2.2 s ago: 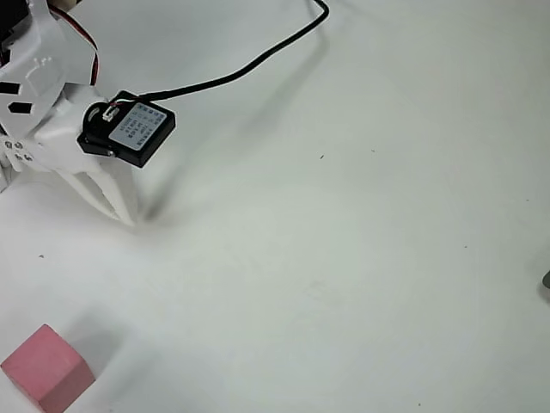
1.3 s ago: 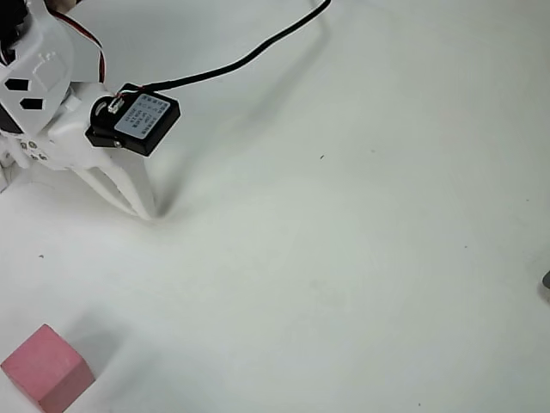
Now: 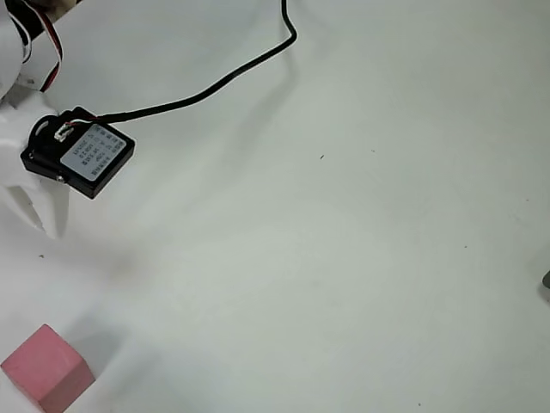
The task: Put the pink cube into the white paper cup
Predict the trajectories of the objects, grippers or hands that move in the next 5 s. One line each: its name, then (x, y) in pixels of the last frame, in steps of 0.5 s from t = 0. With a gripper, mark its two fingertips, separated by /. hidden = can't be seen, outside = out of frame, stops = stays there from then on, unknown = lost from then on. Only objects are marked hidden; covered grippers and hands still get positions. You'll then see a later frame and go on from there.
pink cube: (48, 370) (48, 370) (48, 370) (48, 370) (48, 370) (48, 370) (48, 371) (51, 373) (54, 375) (55, 375) (62, 355)
white robot gripper: (57, 238)/(46, 232) (55, 277)/(44, 270) (53, 306)/(25, 291) (55, 331)/(1, 302) (71, 352)/(2, 320) (87, 374)/(3, 337) (90, 385)/(5, 348) (85, 391)/(13, 361) (79, 395)/(21, 372) (78, 394)/(23, 373) (85, 372)/(29, 351)

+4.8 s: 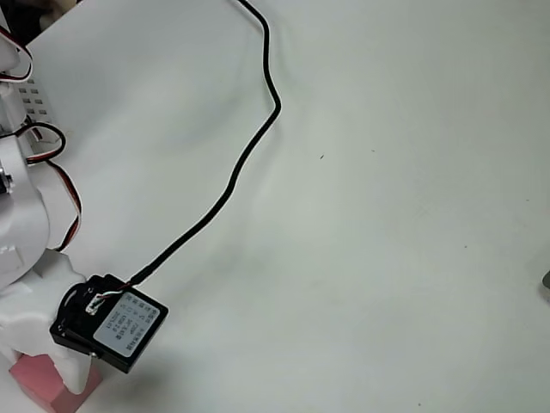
pink cube: (56, 374) (72, 326) (72, 328) (63, 349) (52, 377) (32, 405) hidden hidden hidden hidden hidden
white robot gripper: (77, 393)/(23, 372) (97, 339)/(37, 320) (99, 341)/(33, 322) (90, 364)/(23, 343) (79, 393)/(10, 369) outside outside outside outside outside outside

